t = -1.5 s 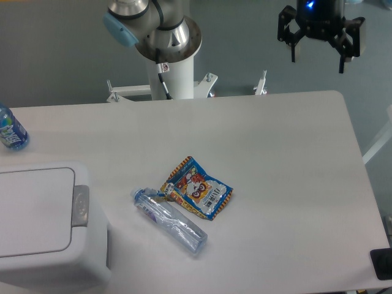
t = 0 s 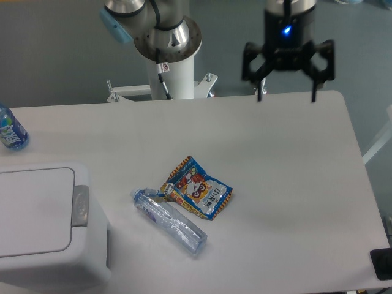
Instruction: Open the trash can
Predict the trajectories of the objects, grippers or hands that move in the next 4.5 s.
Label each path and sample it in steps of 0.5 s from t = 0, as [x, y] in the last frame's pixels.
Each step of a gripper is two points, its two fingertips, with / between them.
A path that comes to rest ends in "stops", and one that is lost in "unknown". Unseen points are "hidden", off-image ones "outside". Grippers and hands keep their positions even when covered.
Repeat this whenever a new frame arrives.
gripper: [313, 98]/[263, 98] [242, 143]/[193, 145] [175, 183]/[124, 181] [141, 201]/[90, 199] [136, 204]/[86, 202] [137, 207]/[87, 205] [137, 209]/[87, 207] [134, 210]/[85, 208] [134, 210]/[84, 208] [202, 185]/[148, 192]

